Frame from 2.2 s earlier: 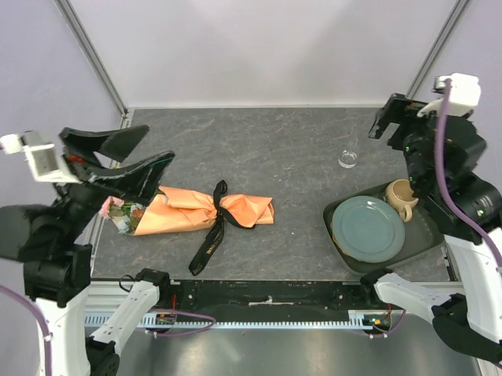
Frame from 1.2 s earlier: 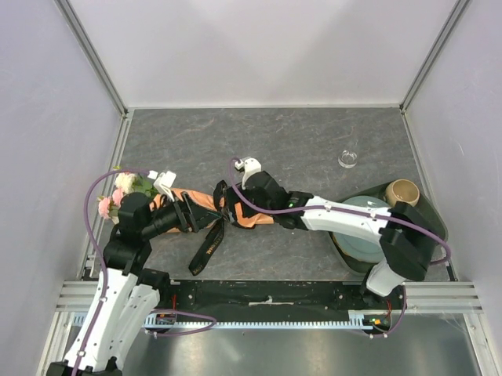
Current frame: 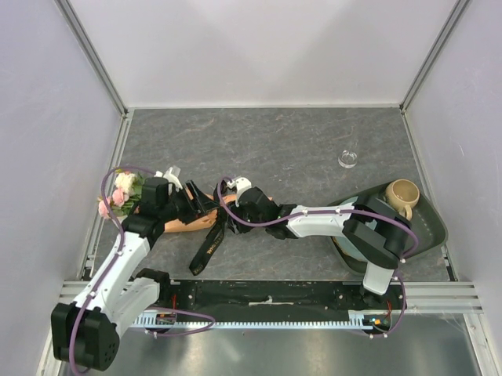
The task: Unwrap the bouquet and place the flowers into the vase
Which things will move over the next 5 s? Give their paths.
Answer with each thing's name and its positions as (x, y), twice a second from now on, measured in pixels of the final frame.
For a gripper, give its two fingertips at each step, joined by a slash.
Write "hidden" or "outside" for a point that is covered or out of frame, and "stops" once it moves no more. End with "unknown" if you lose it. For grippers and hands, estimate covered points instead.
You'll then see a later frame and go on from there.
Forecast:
robot's left gripper: (207, 211)/(218, 204) (210, 185)/(221, 178) (213, 182)/(216, 179) (209, 202)/(212, 199) (207, 206)/(209, 204) (208, 206)/(212, 202) (211, 186)/(215, 182) (211, 189)/(214, 186) (219, 200)/(222, 198) (221, 201)/(226, 198) (227, 201)/(228, 201)
robot's right gripper: (228, 225)/(234, 221) (230, 223)/(230, 223) (232, 226)/(232, 226) (228, 218)/(228, 218) (219, 196)/(221, 195) (225, 219)/(235, 212) (231, 222)/(233, 221) (231, 224)/(231, 224) (233, 224)/(233, 224) stops

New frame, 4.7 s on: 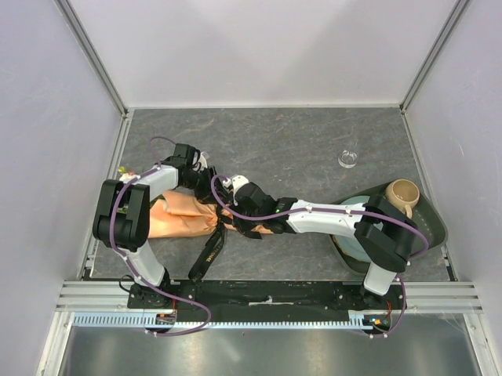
black printed ribbon: (217, 233) (223, 231) (226, 231) (226, 232) (226, 232) (224, 223) (228, 199) (229, 207) (233, 216) (240, 225) (244, 233)
robot's left gripper: (223, 202)/(230, 198) (227, 194)/(227, 194) (225, 191)/(225, 191) (210, 192)/(218, 188) (216, 213)/(218, 211) (214, 214)/(216, 213) (213, 214)/(215, 213) (211, 214)/(214, 211) (208, 206)/(216, 200) (225, 202)/(234, 200) (229, 202)/(237, 203)
robot's right gripper: (235, 224)/(235, 224) (237, 223)/(237, 223) (237, 221)/(237, 221) (236, 215)/(236, 215) (229, 203)/(229, 203) (232, 158)/(232, 158) (241, 119)/(241, 119) (242, 106)/(242, 106) (253, 196)/(253, 196) (273, 254)/(273, 254) (286, 270)/(286, 270)

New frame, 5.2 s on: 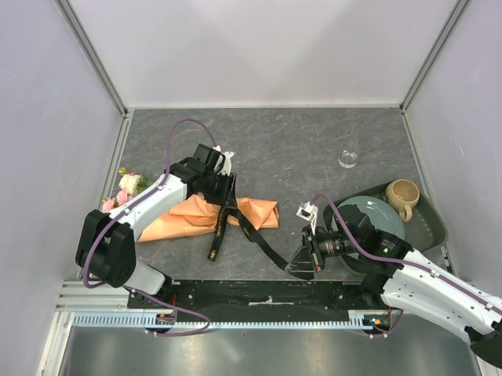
black printed ribbon: (244, 234) (243, 237) (242, 231) (233, 210) (233, 196) (232, 171) (240, 177) (240, 187) (244, 183) (246, 179) (247, 175)
robot's left gripper: (229, 205)/(236, 206) (226, 206)/(232, 208) (228, 201)/(228, 201) (223, 163)/(223, 163) (215, 114)/(215, 114) (237, 94)/(237, 94) (266, 118)/(266, 118) (269, 135)/(275, 133) (192, 142)/(211, 138) (205, 190)/(218, 185) (212, 203)/(223, 198)
robot's right gripper: (286, 270)/(286, 270) (285, 268)/(285, 268) (285, 259)/(285, 259) (288, 252)/(288, 252) (289, 253)/(289, 253) (240, 238)/(240, 238) (212, 193)/(212, 193) (218, 180)/(218, 180) (224, 133)/(224, 133) (225, 118)/(242, 116) (245, 187)/(256, 178)

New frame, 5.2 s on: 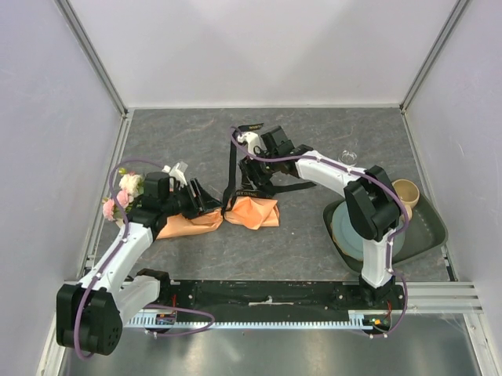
black printed ribbon: (247, 174) (246, 175) (247, 177) (247, 179) (248, 185) (249, 194) stops
robot's left gripper: (214, 208)/(222, 204) (215, 219)/(221, 215) (215, 220)/(221, 215) (213, 218)/(219, 214) (213, 219)/(219, 215) (214, 219)/(219, 214) (213, 222)/(218, 218) (213, 224)/(218, 220) (214, 224)/(218, 220) (214, 224)/(219, 220) (214, 226)/(217, 224)
robot's right gripper: (242, 189)/(251, 179) (241, 199)/(251, 186) (234, 207)/(242, 193) (246, 208)/(246, 208) (242, 237)/(242, 237) (221, 235)/(226, 232) (221, 220)/(221, 220) (225, 210)/(225, 210) (225, 212)/(227, 212) (225, 214)/(225, 214) (227, 204)/(227, 204)

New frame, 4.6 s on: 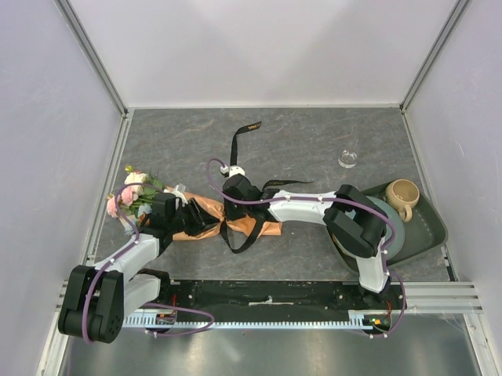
black printed ribbon: (249, 196) (250, 192) (241, 183) (232, 174) (266, 134) (301, 92) (322, 136) (324, 185) (326, 210) (314, 202) (312, 221)
robot's left gripper: (214, 224)/(218, 220) (214, 226)/(217, 224) (213, 226)/(216, 223) (213, 225)/(216, 223) (212, 225)/(215, 222) (211, 223)/(214, 220) (211, 222)/(214, 220) (211, 222)/(214, 219) (210, 219)/(215, 215) (212, 214)/(220, 209) (214, 213)/(224, 208)
robot's right gripper: (225, 213)/(225, 213) (229, 200)/(229, 200) (230, 168)/(230, 168) (223, 101)/(223, 101) (253, 10)/(253, 10) (321, 3)/(321, 3) (359, 48)/(359, 48) (359, 117)/(359, 117) (357, 141)/(357, 141) (321, 116)/(321, 116) (330, 183)/(330, 183)

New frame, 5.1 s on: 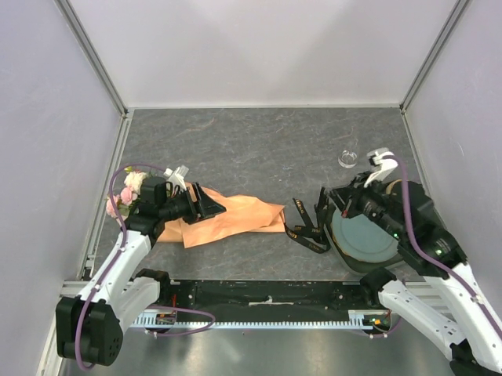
orange wrapping paper: (208, 216) (208, 215) (208, 214) (207, 213) (206, 213) (206, 198) (206, 178) (206, 170) stops
bunch of pink and white flowers: (138, 199) (138, 199) (138, 199) (138, 199) (138, 199) (134, 196) (130, 193) (129, 191) (134, 194) stops
robot's left gripper: (215, 213)/(225, 208) (214, 205)/(225, 202) (213, 210)/(223, 206) (207, 205)/(219, 202) (202, 201)/(217, 200) (199, 201)/(214, 200) (202, 204)/(215, 199) (199, 204)/(214, 191) (183, 165)/(197, 150) (156, 164)/(170, 149) (177, 173)/(185, 160)
robot's right gripper: (326, 189)/(326, 189) (313, 223)/(313, 223) (315, 233)/(324, 234) (285, 225)/(306, 221) (236, 258)/(256, 246) (218, 239)/(239, 230) (210, 197)/(232, 193) (231, 204)/(252, 198) (263, 203)/(285, 196) (268, 210)/(289, 201) (280, 211)/(302, 201)

